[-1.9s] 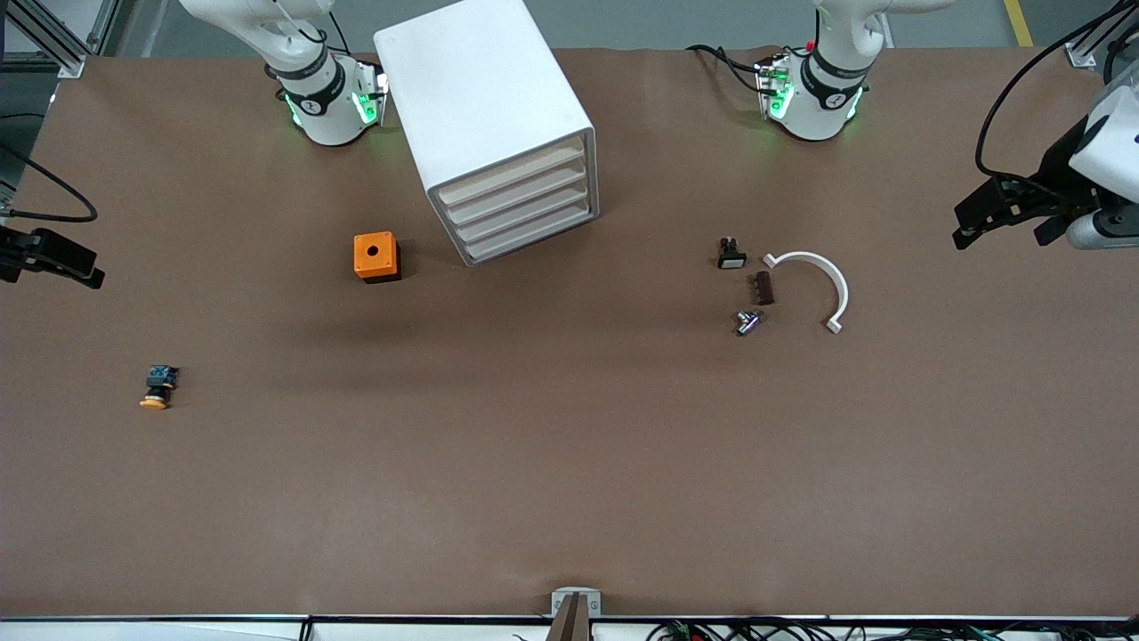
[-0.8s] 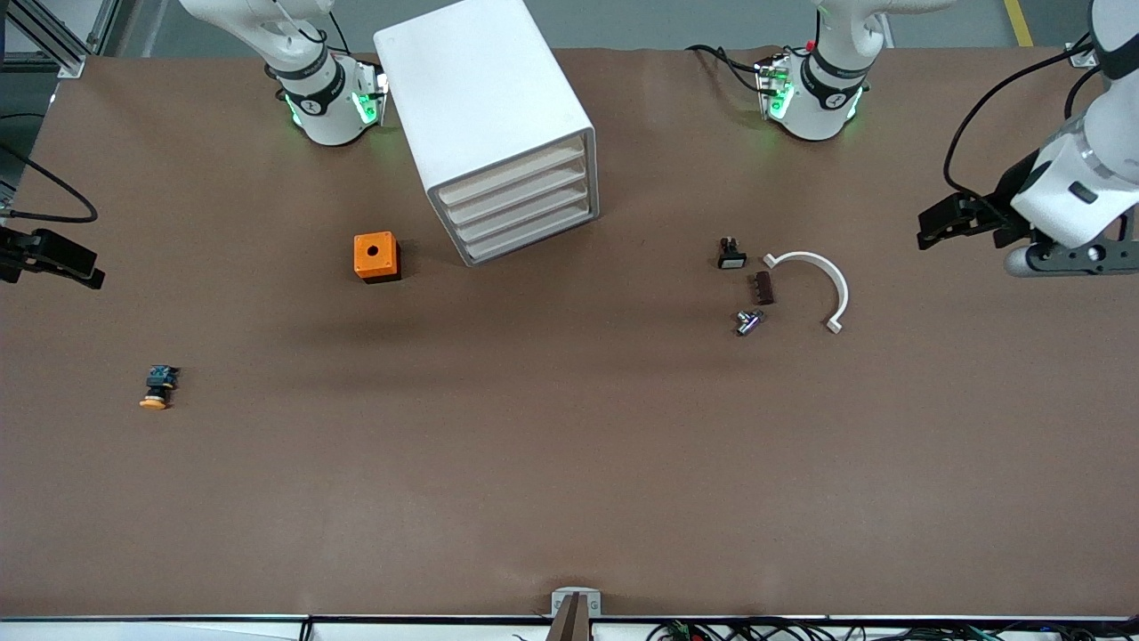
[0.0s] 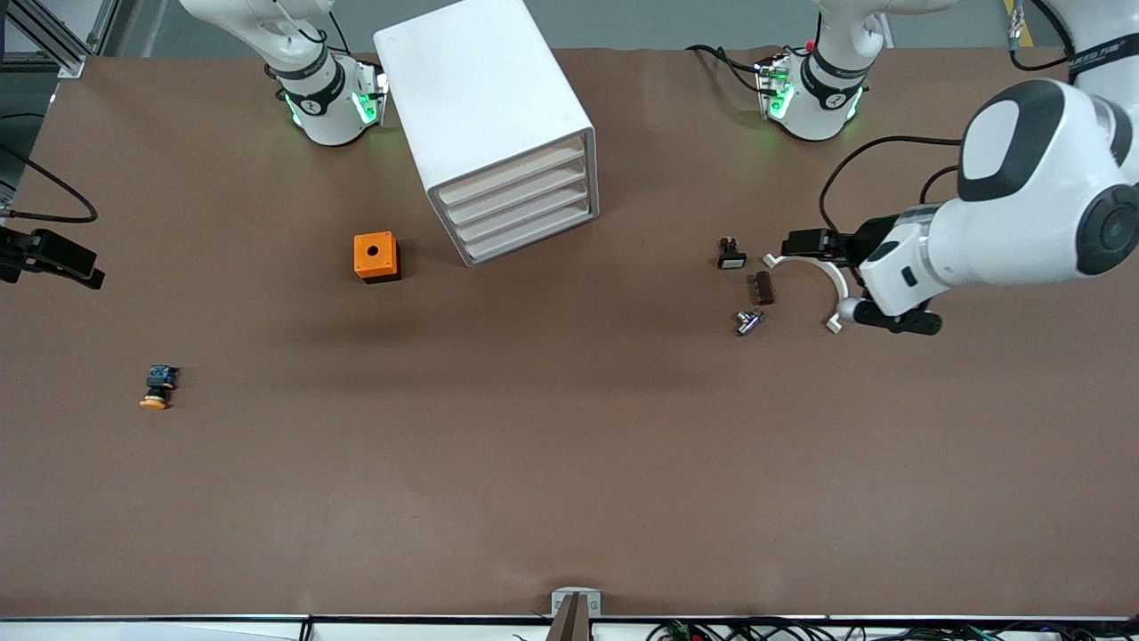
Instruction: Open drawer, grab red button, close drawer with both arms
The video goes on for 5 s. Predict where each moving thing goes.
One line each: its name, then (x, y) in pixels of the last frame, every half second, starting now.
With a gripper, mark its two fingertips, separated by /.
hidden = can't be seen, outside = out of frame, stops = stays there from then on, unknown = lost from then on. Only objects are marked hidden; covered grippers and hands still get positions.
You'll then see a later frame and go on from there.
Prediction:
white drawer: (493, 134) (493, 134) (493, 134) (493, 134) (493, 134) (493, 134) (493, 134) (493, 134) (496, 140) (505, 161) (517, 190)
robot's left gripper: (781, 249)/(832, 260) (674, 237)/(712, 261) (615, 233)/(641, 257) (583, 220)/(598, 241) (550, 189)/(562, 212) (543, 185)/(550, 208) (533, 182)/(539, 203) (521, 179)/(526, 194) (522, 188)/(523, 191) (533, 218)/(535, 221) (557, 265)/(558, 268)
robot's right gripper: (26, 280)/(102, 285) (26, 280)/(102, 285) (27, 280)/(102, 285) (27, 280)/(103, 285) (36, 283)/(111, 287) (55, 292)/(129, 294) (78, 298)/(152, 299) (137, 278)/(208, 286) (206, 258)/(270, 281) (277, 248)/(333, 280) (371, 243)/(417, 283)

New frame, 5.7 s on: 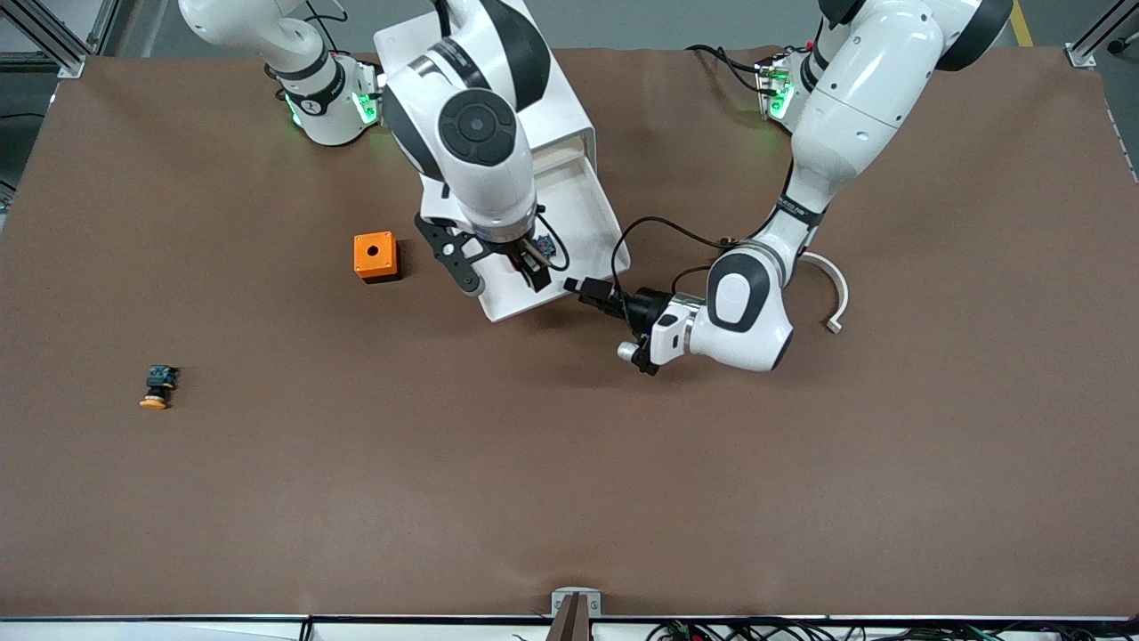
red push button: hidden hidden (530, 255) (530, 255) (529, 255) (528, 256) (503, 259) (372, 277) (242, 318) (181, 353) (188, 368)
robot's left gripper: (564, 284)/(577, 294) (604, 321)/(634, 329) (651, 335)/(695, 352) (673, 352)/(724, 363) (669, 376)/(718, 358) (641, 371)/(687, 348) (642, 374)/(687, 350) (631, 372)/(676, 347) (599, 358)/(640, 332) (580, 341)/(620, 316) (552, 308)/(593, 285)
robot's right gripper: (496, 237)/(530, 280) (511, 244)/(533, 290) (517, 232)/(536, 278) (524, 226)/(544, 271) (528, 230)/(546, 271) (535, 245)/(543, 264) (520, 243)/(529, 264) (373, 256)/(392, 274) (222, 299)/(245, 309) (176, 344)/(200, 348) (185, 365)/(207, 366)

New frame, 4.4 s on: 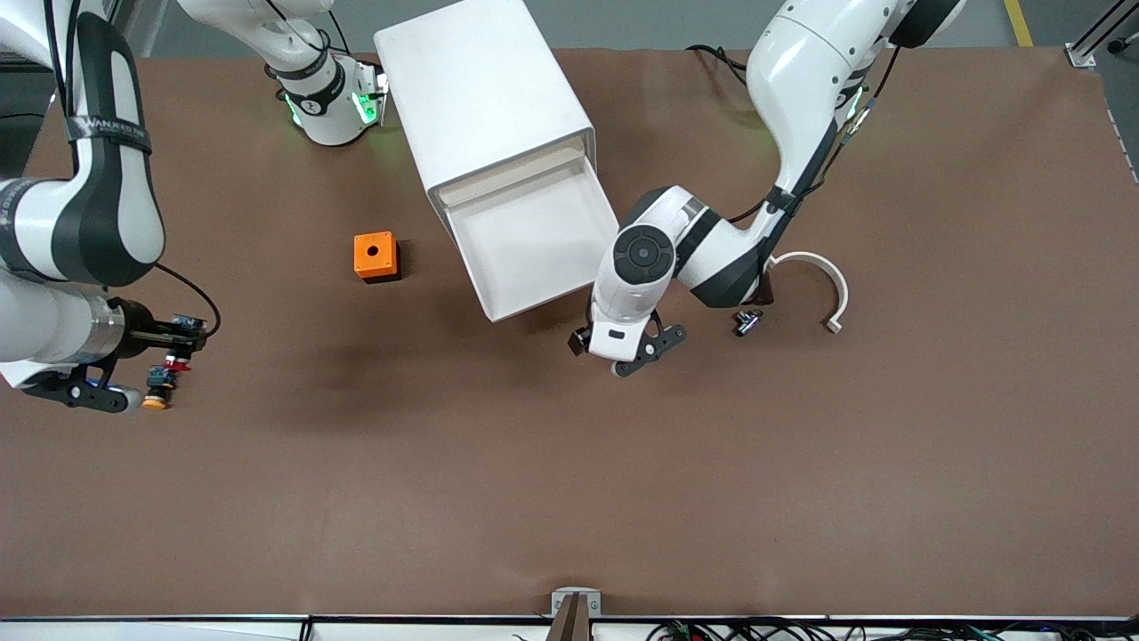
white drawer: (536, 233) (534, 226) (519, 191) (503, 154) (496, 139) stops
red push button: (182, 347) (182, 368) (206, 367) (211, 371) (215, 374) stops
robot's left gripper: (584, 346)/(625, 321) (555, 314)/(596, 291) (531, 275)/(572, 252) (505, 240)/(546, 217) (496, 225)/(537, 202) (504, 242)/(546, 220) (574, 319)/(620, 298) (652, 343)/(703, 329) (773, 345)/(832, 339) (878, 306)/(946, 305) (934, 270)/(1007, 266)
robot's right gripper: (180, 336)/(204, 341) (179, 364)/(201, 366) (203, 362)/(224, 363) (208, 368)/(228, 369) (213, 374)/(232, 376) (196, 377)/(234, 380) (140, 355)/(193, 359) (103, 333)/(160, 337) (80, 319)/(141, 324) (59, 293)/(127, 299) (47, 293)/(116, 299)

